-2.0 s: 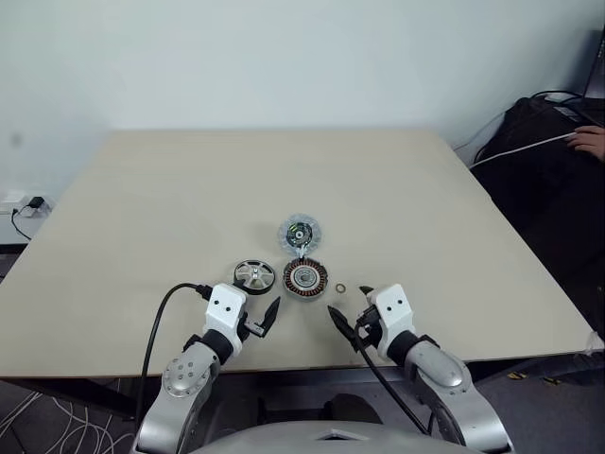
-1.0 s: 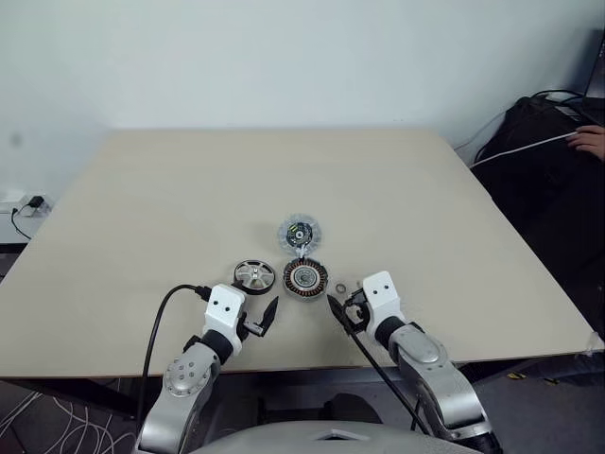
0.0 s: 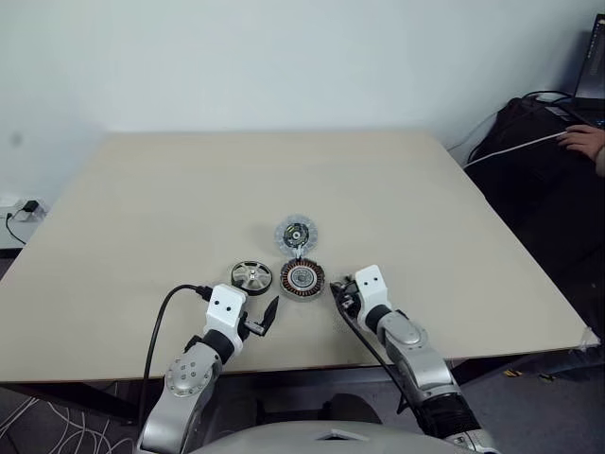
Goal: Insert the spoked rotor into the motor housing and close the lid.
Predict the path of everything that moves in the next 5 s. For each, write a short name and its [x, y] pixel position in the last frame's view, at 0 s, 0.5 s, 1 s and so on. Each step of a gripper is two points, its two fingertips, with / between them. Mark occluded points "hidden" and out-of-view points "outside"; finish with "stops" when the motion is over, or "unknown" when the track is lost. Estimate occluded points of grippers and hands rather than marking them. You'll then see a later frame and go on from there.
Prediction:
small metal ring: [336, 288] [334, 286] [328, 281] [299, 274] [303, 277] [303, 277] [303, 277] hidden [303, 277] stops
right gripper: [331, 286]/[339, 284] [329, 286]/[337, 283] [324, 281]/[332, 277] [294, 275]/[302, 270] [300, 278]/[307, 271] [297, 275]/[304, 268] [292, 264]/[297, 258] [295, 278]/[300, 273] [301, 278]/[306, 273] stops

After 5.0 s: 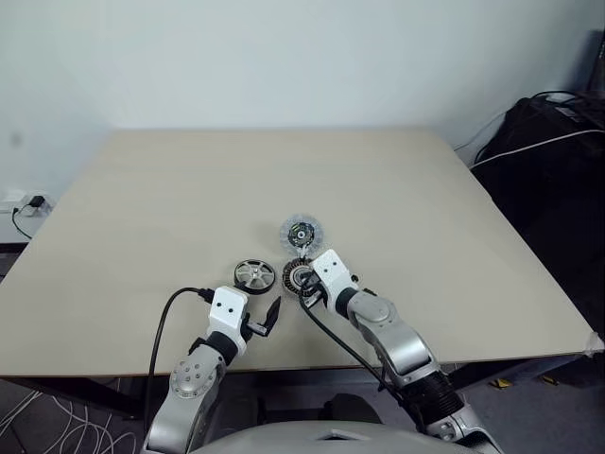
spoked rotor: [253, 276] [253, 276] [253, 276] [253, 276] [253, 276] [253, 276] [253, 276] [253, 276] [253, 276] [253, 276] [249, 259]
left gripper: [245, 281]/[281, 296] [247, 285]/[283, 300] [247, 285]/[283, 299] [248, 286]/[284, 300] [248, 285]/[284, 299] [247, 283]/[284, 297] [196, 267]/[235, 263] [219, 292]/[250, 280] [230, 290]/[255, 278] [247, 285]/[251, 283] [240, 269]/[245, 268]
right gripper: [302, 279]/[306, 274] [301, 279]/[305, 274] [297, 280]/[302, 275] [300, 273]/[303, 270] [303, 274]/[307, 270] [300, 268]/[303, 265] [304, 266]/[308, 263] [311, 270]/[314, 267] [308, 275]/[310, 272] [312, 285]/[314, 282] [321, 293]/[322, 291]

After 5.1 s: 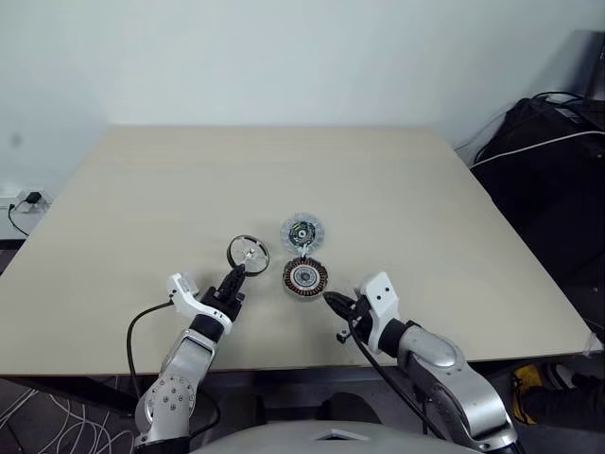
spoked rotor: [248, 255] [290, 259] [300, 266] [306, 270] [304, 273] [291, 270] [288, 274] [286, 276] stops
motor housing with copper coils: [304, 279] [304, 279] [304, 279] [304, 279] [304, 279] [291, 277] [288, 278] [286, 279] stops
left gripper: [239, 266]/[244, 265] [280, 269]/[285, 269] [290, 273]/[294, 274] [296, 275]/[300, 277] [294, 270]/[300, 272] [285, 265]/[290, 267] [278, 269]/[282, 272] [270, 271]/[274, 273] [260, 266]/[263, 268] [256, 267]/[262, 269] [262, 287]/[265, 288]
right gripper: [322, 295]/[324, 292] [326, 306]/[328, 304] [328, 308]/[329, 305] [329, 310]/[331, 307] [329, 308]/[331, 305] [327, 303]/[329, 300] [326, 303]/[328, 300] [326, 303]/[328, 301] [323, 297]/[325, 294] [306, 269]/[308, 267] [283, 271]/[286, 267]

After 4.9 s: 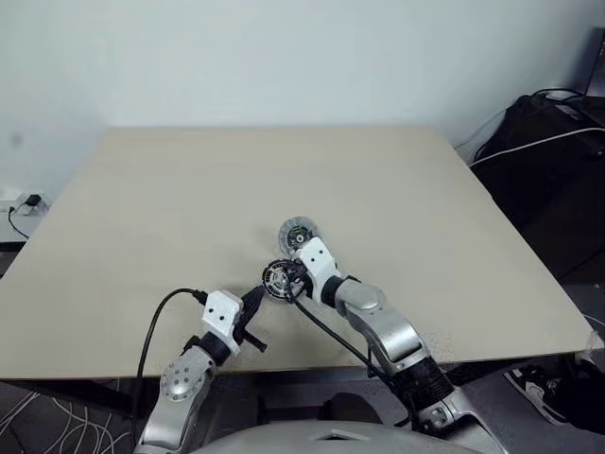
spoked rotor: [284, 278] [284, 278] [284, 278] [284, 278] [284, 278] [287, 277] [327, 297] [331, 291] [315, 293] [305, 288] [307, 288]
motor housing with copper coils: [284, 281] [284, 281] [284, 281] [284, 281] [284, 281] [287, 280] [324, 300] [329, 293] [314, 295] [305, 291] [307, 291]
round grey motor lid: [300, 238] [300, 238] [300, 238] [300, 238] [300, 238] [305, 237] [361, 275] [376, 288] [362, 280] [352, 276] hidden
left gripper: [261, 286]/[265, 288] [265, 289]/[269, 291] [269, 289]/[273, 292] [268, 292]/[272, 294] [267, 297]/[269, 299] [269, 294]/[273, 296] [272, 293]/[275, 295] [278, 294]/[281, 296] stops
right gripper: [285, 269]/[287, 266] [281, 278]/[284, 274] [286, 287]/[289, 281] [292, 291]/[295, 278] [290, 296]/[298, 275] [293, 300]/[296, 262] [319, 320]/[325, 277] [318, 312]/[335, 272] [300, 309]/[318, 274] [279, 286]/[297, 261] [274, 243]/[296, 227]

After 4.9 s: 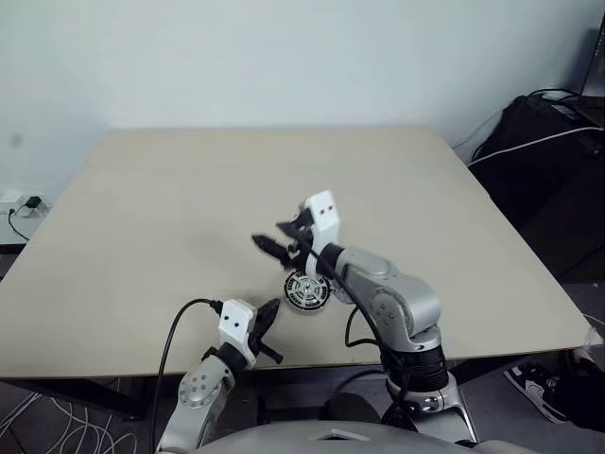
round grey motor lid: hidden [354, 280] [354, 280] [340, 274] [315, 278] [308, 284] [307, 285] [306, 287] stops
right gripper: [251, 236]/[276, 224] [365, 269]/[377, 239] [368, 291]/[374, 282] [347, 279]/[350, 275] [316, 278]/[319, 274] [303, 283]/[312, 274] [292, 288]/[312, 269] [286, 290]/[312, 266] [292, 289]/[315, 268] stops

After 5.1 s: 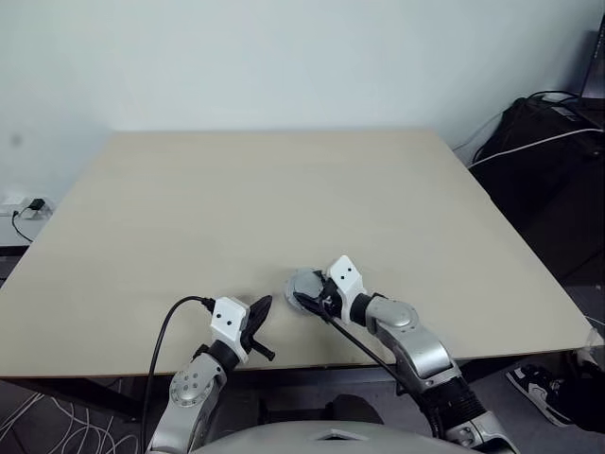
left gripper: [269, 294]/[272, 296] [270, 298]/[273, 300] [269, 300]/[272, 302] [269, 303]/[272, 305] [270, 302]/[273, 304] [270, 301]/[273, 303] [270, 298]/[273, 300] [277, 276]/[279, 279] [287, 261]/[288, 264] [297, 268]/[298, 270] [297, 276]/[298, 279]

